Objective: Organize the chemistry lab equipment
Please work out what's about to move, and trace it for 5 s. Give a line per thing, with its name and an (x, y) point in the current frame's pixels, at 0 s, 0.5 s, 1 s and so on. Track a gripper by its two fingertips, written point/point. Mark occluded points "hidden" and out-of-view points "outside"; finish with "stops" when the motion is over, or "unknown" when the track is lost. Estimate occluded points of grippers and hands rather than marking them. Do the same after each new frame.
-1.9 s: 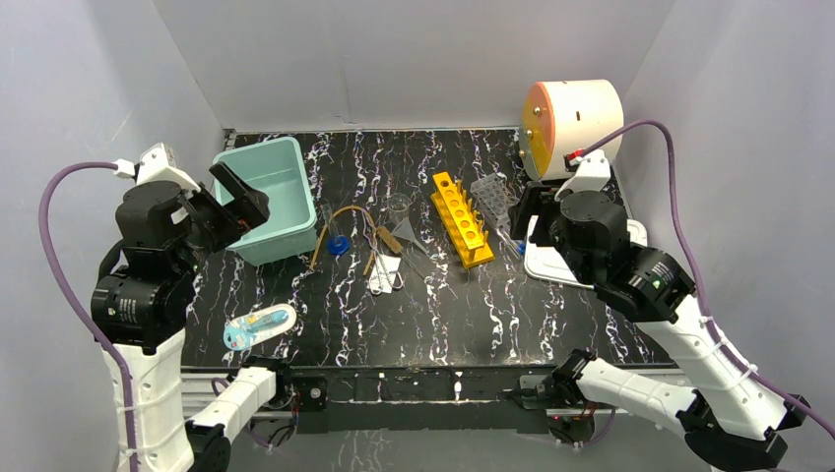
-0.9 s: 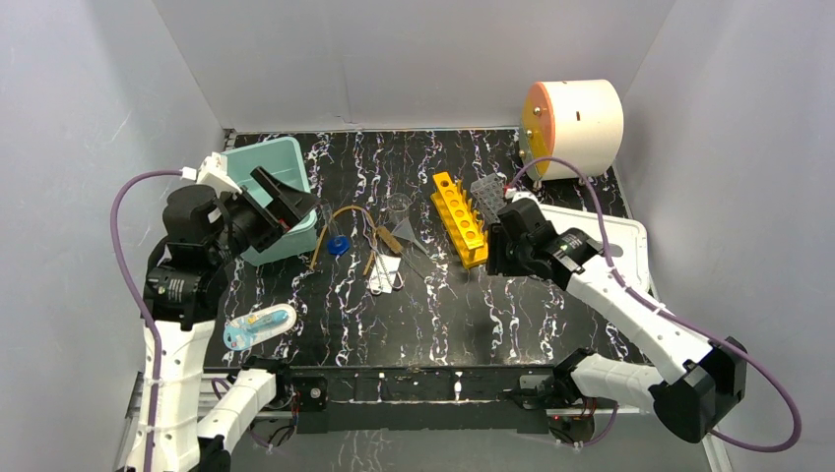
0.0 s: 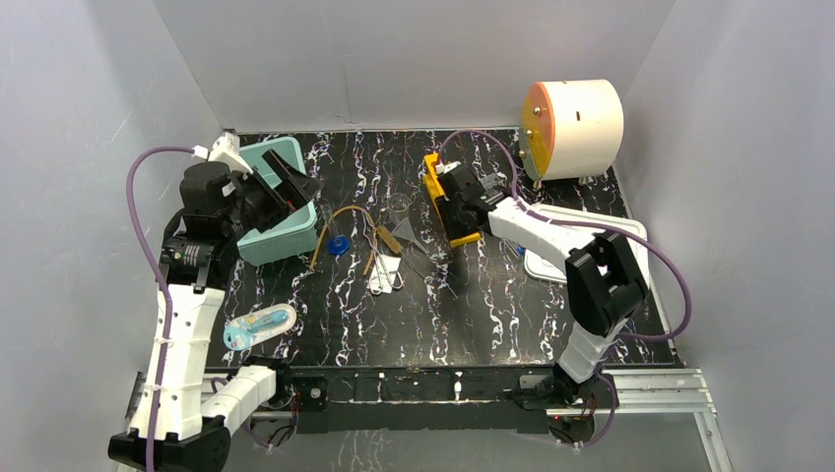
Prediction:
long clear glass test tube: (496, 231) (496, 231) (496, 231) (496, 231) (496, 231) (495, 231) (490, 227) (485, 206) (474, 187) (467, 180) (465, 182)
robot's left gripper: (290, 203)/(320, 181) (283, 199)/(316, 181) (285, 194)/(318, 177) (290, 192)/(323, 176) (291, 192)/(324, 176) (292, 188)/(325, 171) (292, 187)/(324, 171) (346, 204)/(371, 189) (434, 230)/(462, 224) (458, 217)/(473, 211) (464, 223)/(469, 222)
robot's right gripper: (452, 233)/(465, 229) (457, 228)/(479, 221) (503, 239)/(524, 237) (499, 245)/(513, 243) (496, 246)/(509, 243) (488, 234)/(498, 232) (486, 231)/(491, 229) (478, 199)/(483, 198) (467, 186)/(470, 187) (460, 187)/(463, 189) (456, 190)/(463, 195)

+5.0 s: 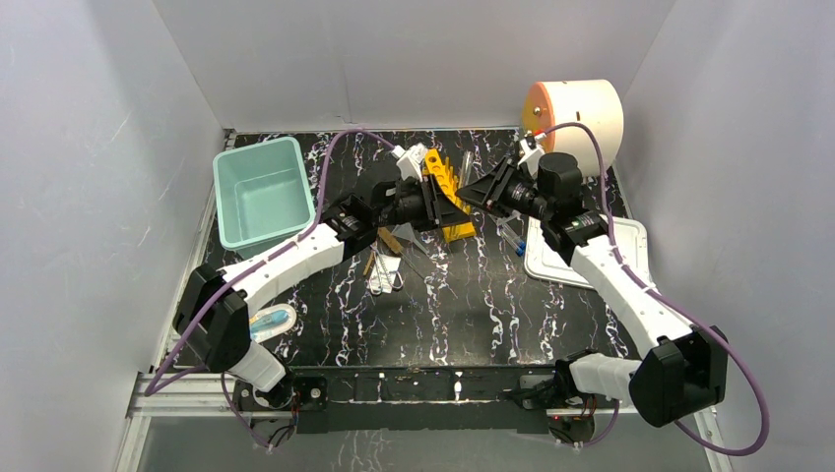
long clear glass test tube: (465, 183) (462, 194) (461, 202) (464, 198) (470, 170) (452, 149) (437, 142) (434, 141) (432, 144) (432, 149) (432, 153)
robot's left gripper: (465, 220)/(469, 219) (456, 226)/(460, 227) (449, 233)/(453, 235) (430, 224)/(457, 234) (383, 219)/(419, 214) (354, 196)/(389, 182) (333, 180)/(364, 161) stops
robot's right gripper: (458, 191)/(462, 194) (463, 171)/(477, 181) (462, 181)/(468, 186) (464, 181)/(468, 184) (481, 141)/(487, 143) (453, 119)/(460, 118) (430, 111)/(436, 110) (431, 114)/(437, 113) (428, 122)/(434, 121) (427, 131)/(433, 130) (426, 137)/(434, 136)

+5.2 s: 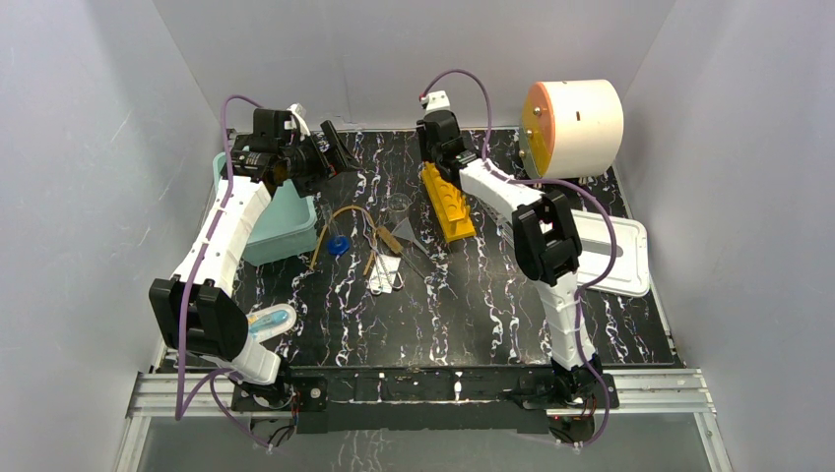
small tube with blue cap: (511, 240) (511, 240) (511, 240) (511, 240) (511, 240) (511, 240) (510, 241) (508, 243) (506, 243) (497, 238) (479, 227)
robot's left gripper: (330, 185)/(360, 166) (329, 185)/(359, 166) (331, 184)/(362, 170) (361, 178)/(393, 172) (379, 188)/(408, 180) (386, 194)/(414, 185) (386, 194)/(414, 185) (386, 194)/(414, 185) (377, 195)/(408, 186) (380, 196)/(410, 186) (395, 203)/(421, 187)
robot's right gripper: (427, 145)/(435, 144) (419, 147)/(443, 143) (445, 130)/(472, 127) (516, 210)/(526, 210) (509, 246)/(522, 246) (508, 246)/(518, 246) (507, 244)/(520, 242) (508, 245)/(514, 244) (507, 244)/(513, 243) (500, 246)/(502, 245) (485, 236)/(487, 235)

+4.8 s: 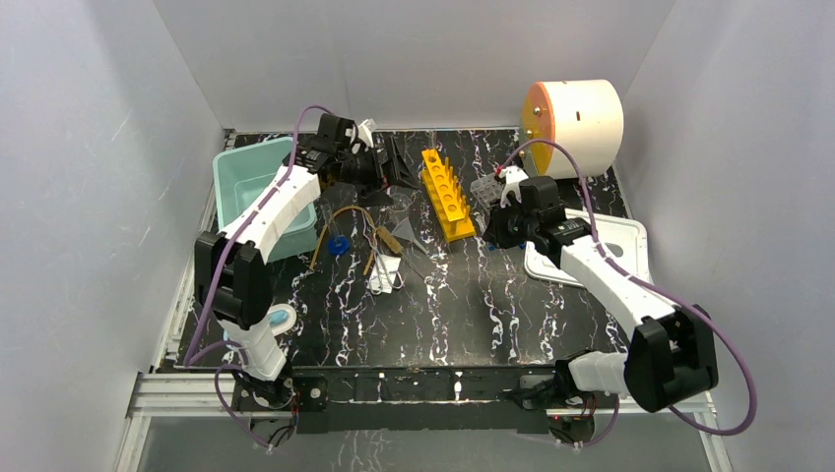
small tube with blue cap: (488, 232) (463, 220) (448, 214) (442, 198) (437, 183) (432, 154) (433, 141) (432, 143) (434, 146) (477, 155) (493, 167)
robot's left gripper: (395, 203)/(421, 187) (430, 211)/(447, 195) (438, 215)/(444, 207) (439, 215)/(441, 213) (434, 196)/(436, 194) (423, 144)/(424, 140) (422, 141)/(422, 137) (422, 144)/(421, 140) (421, 164)/(418, 134) (392, 181)/(406, 156) (378, 188)/(398, 170)
robot's right gripper: (485, 236)/(488, 235) (459, 226)/(462, 225) (444, 224)/(446, 222) (443, 225)/(445, 223) (438, 191)/(459, 194) (445, 147)/(456, 164) (444, 137)/(448, 150) (440, 138)/(441, 141) (447, 138)/(448, 141) (480, 148)/(484, 148) (490, 165)/(493, 165)

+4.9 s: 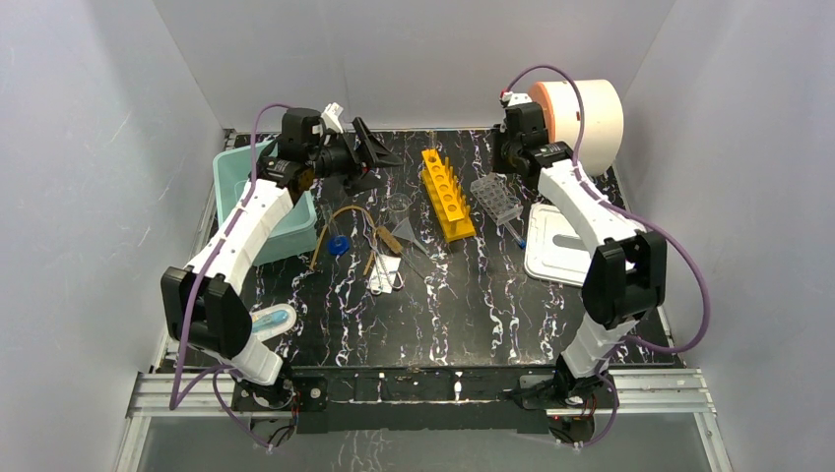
small tube with blue cap: (496, 166) (483, 171) (480, 172) (479, 173) (479, 173) (479, 176) stops
robot's right gripper: (494, 163)/(497, 163) (484, 172)/(487, 172) (481, 170)/(485, 170) (480, 169)/(483, 169) (479, 169)/(483, 168) (478, 174)/(482, 173) (478, 176)/(483, 175) (475, 177)/(483, 176) (474, 180)/(492, 178) (481, 186)/(487, 185) (477, 179)/(480, 178)

